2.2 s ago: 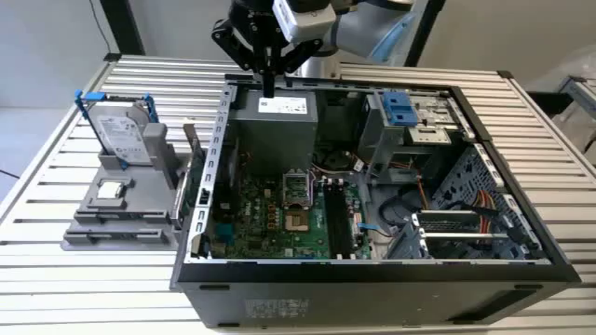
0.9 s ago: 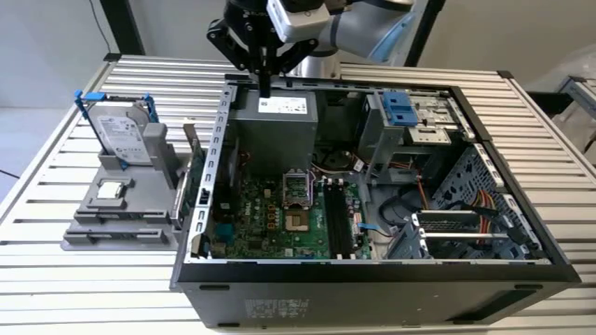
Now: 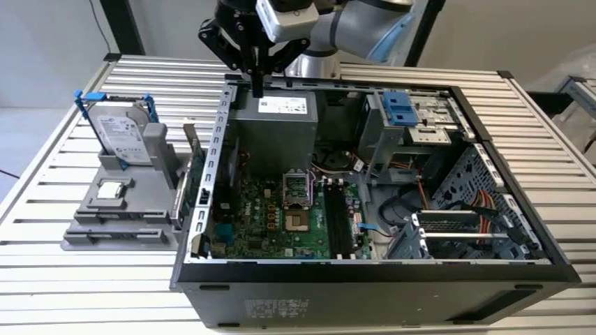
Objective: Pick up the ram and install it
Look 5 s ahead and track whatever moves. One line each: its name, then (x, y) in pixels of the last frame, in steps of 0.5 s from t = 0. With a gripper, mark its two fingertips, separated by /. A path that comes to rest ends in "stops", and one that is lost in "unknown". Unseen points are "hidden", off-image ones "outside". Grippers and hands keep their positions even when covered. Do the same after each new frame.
gripper: (259, 93)/(259, 93) (255, 93)/(255, 93) (248, 93)/(248, 93) (242, 93)/(242, 93) (236, 93)/(236, 93) (230, 93)/(230, 93) (223, 92)/(223, 92) (216, 92)/(216, 92) (209, 92)/(209, 92) (202, 92)/(202, 92) (196, 92)/(196, 92)

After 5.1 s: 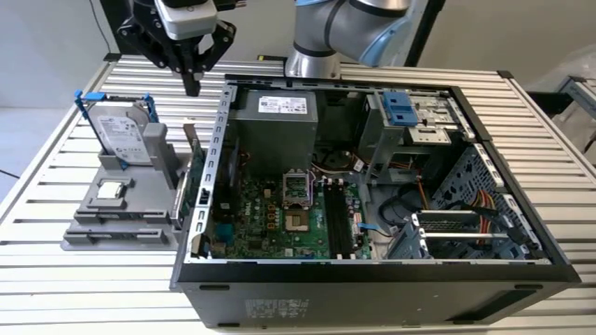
gripper: (195, 92)/(195, 92) (190, 92)/(190, 92) (184, 91)/(184, 91) (180, 91)/(180, 91) (175, 91)/(175, 91) (171, 91)/(171, 91) (166, 91)/(166, 91) (161, 91)/(161, 91) (157, 91)/(157, 91) (153, 91)/(153, 91) (147, 91)/(147, 91)

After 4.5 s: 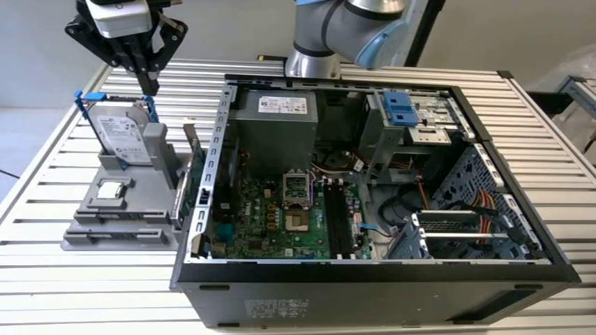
gripper: (153, 91)/(153, 91) (147, 91)/(147, 91) (141, 91)/(141, 91) (134, 90)/(134, 90) (127, 90)/(127, 90) (116, 90)/(116, 90) (108, 90)/(108, 90) (101, 90)/(101, 90) (94, 89)/(94, 89) stops

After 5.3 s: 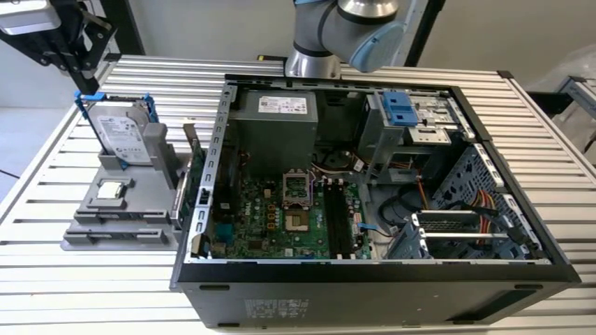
gripper: (91, 90)/(91, 90) (91, 91)/(91, 91) (89, 94)/(89, 94) (88, 97)/(88, 97) (87, 98)/(87, 98) (86, 100)/(86, 100) (85, 101)/(85, 101) (84, 103)/(84, 103) (83, 104)/(83, 104) (82, 107)/(82, 107) (80, 112)/(80, 112)

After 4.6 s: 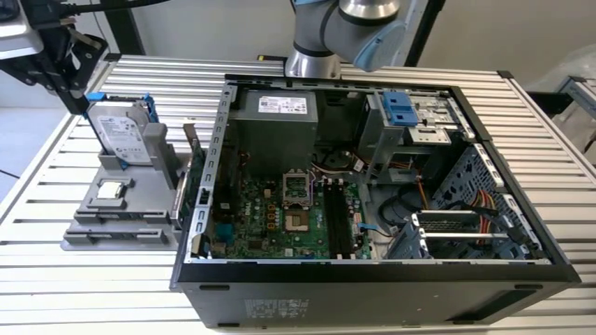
gripper: (81, 108)/(81, 108) (79, 112)/(79, 112) (76, 118)/(76, 118) (74, 123)/(74, 123) (72, 126)/(72, 126) (70, 130)/(70, 130) (68, 132)/(68, 132) (67, 134)/(67, 134) (65, 138)/(65, 138) (63, 141)/(63, 141) (63, 142)/(63, 142)

